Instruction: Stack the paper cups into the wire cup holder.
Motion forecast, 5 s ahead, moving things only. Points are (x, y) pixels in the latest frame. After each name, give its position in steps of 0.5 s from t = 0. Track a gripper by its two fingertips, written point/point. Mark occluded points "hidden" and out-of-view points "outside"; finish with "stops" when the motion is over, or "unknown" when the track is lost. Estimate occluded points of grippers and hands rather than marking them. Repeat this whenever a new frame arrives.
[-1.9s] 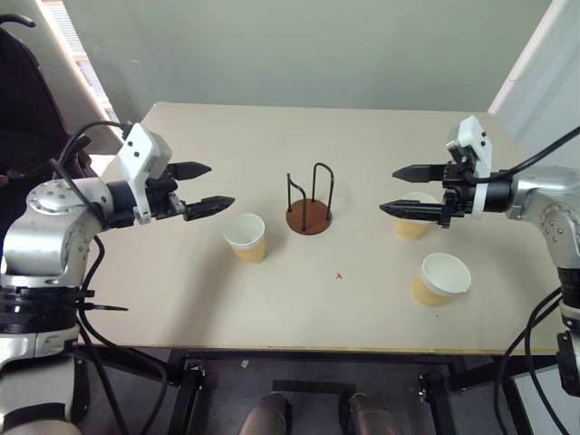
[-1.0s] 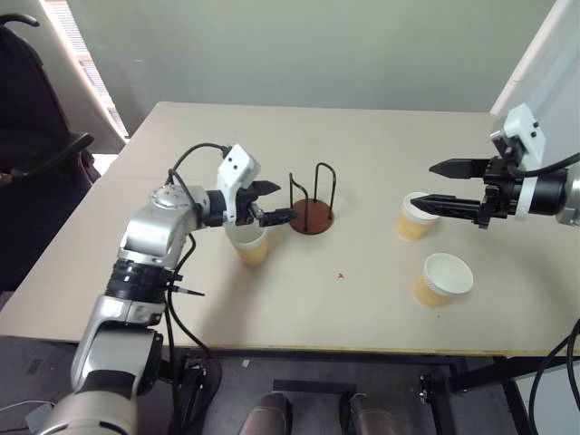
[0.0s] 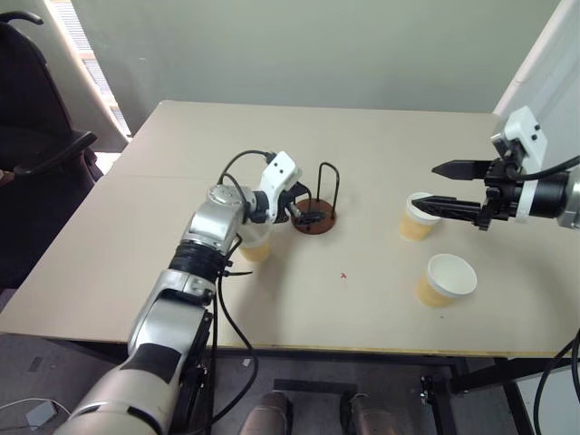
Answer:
wire cup holder with wooden base: (312, 204) (327, 220) (343, 237) (353, 256) (350, 259) stops
yellow and white paper cup: (419, 216) (421, 216) (423, 216) (425, 217) (425, 217) (425, 217) (425, 217) (418, 214) (386, 192) (365, 209) (351, 239)
left gripper: (309, 190)/(326, 215) (326, 208)/(338, 225) (343, 226)/(350, 235) (354, 245)/(356, 249) (342, 252)/(349, 269) (327, 233)/(333, 266) (304, 191)/(314, 229) (292, 178)/(301, 217) (276, 167)/(285, 205) (274, 166)/(283, 204) (272, 171)/(281, 208)
right gripper: (431, 170)/(411, 202) (447, 175)/(426, 208) (462, 179)/(442, 214) (475, 183)/(456, 219) (444, 177)/(428, 215) (423, 180)/(409, 215) (423, 201)/(415, 235) (418, 210)/(411, 225) (392, 196)/(385, 211) (372, 214)/(367, 229) (351, 222)/(360, 253)

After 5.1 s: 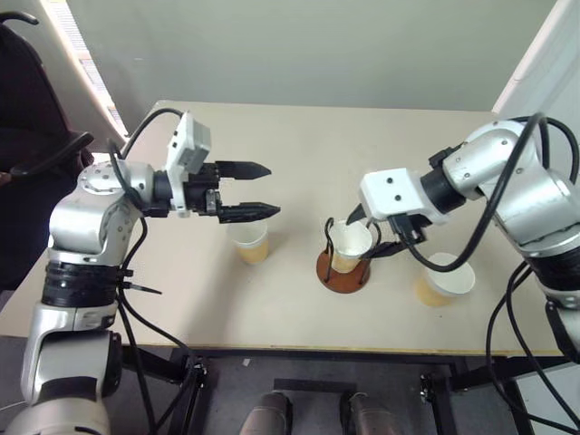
yellow and white paper cup: (349, 246) (349, 246) (349, 246) (349, 246) (349, 246) (349, 246) (352, 247) (355, 248) (360, 251) (361, 254) (360, 257)
yellow and white paper cup: (249, 238) (249, 238) (249, 238) (249, 238) (256, 231) (274, 213) (308, 208) (342, 203) (356, 213) (362, 233) (365, 249)
yellow and white paper cup: (445, 279) (445, 279) (445, 279) (445, 279) (445, 279) (445, 279) (449, 280) (452, 282) (460, 286) stops
left gripper: (272, 172)/(281, 209) (246, 199)/(253, 240) (236, 220)/(241, 258) (238, 230)/(242, 264) (253, 232)/(259, 248) (275, 220)/(281, 231) (305, 212)/(310, 227) (336, 205)/(340, 223) (349, 213)/(351, 233) (361, 225)/(354, 245) (364, 222)/(346, 247)
right gripper: (346, 223)/(359, 257) (348, 188)/(351, 226) (356, 186)/(357, 223) (359, 186)/(360, 222) (366, 190)/(366, 227) (385, 199)/(385, 235) (404, 201)/(401, 237) (423, 203)/(418, 239) (436, 191)/(428, 233) (440, 202)/(431, 243) (449, 218)/(440, 256)

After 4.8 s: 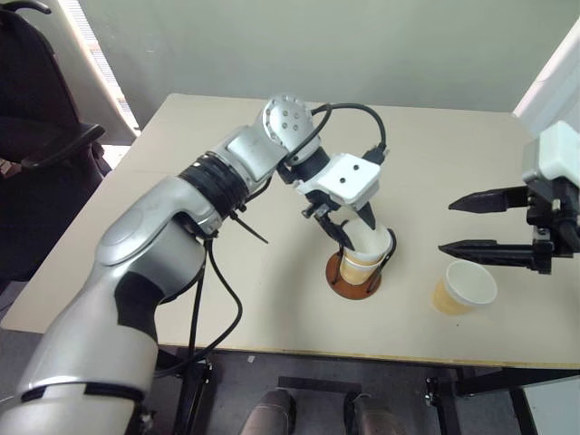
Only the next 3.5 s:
yellow and white paper cup: (463, 287) (463, 287) (463, 287) (458, 284) (446, 239) (398, 191) (368, 223) (362, 243)
left gripper: (374, 229)/(354, 251) (348, 211)/(332, 242) (321, 193)/(310, 232) (303, 184)/(295, 228) (296, 188)/(290, 232) stops
right gripper: (448, 208)/(438, 247) (450, 234)/(442, 268) (453, 261)/(447, 289) (449, 280)/(445, 298) (442, 245)/(436, 254) (401, 195)/(394, 208) (372, 227)/(368, 239) (355, 193)/(357, 231)

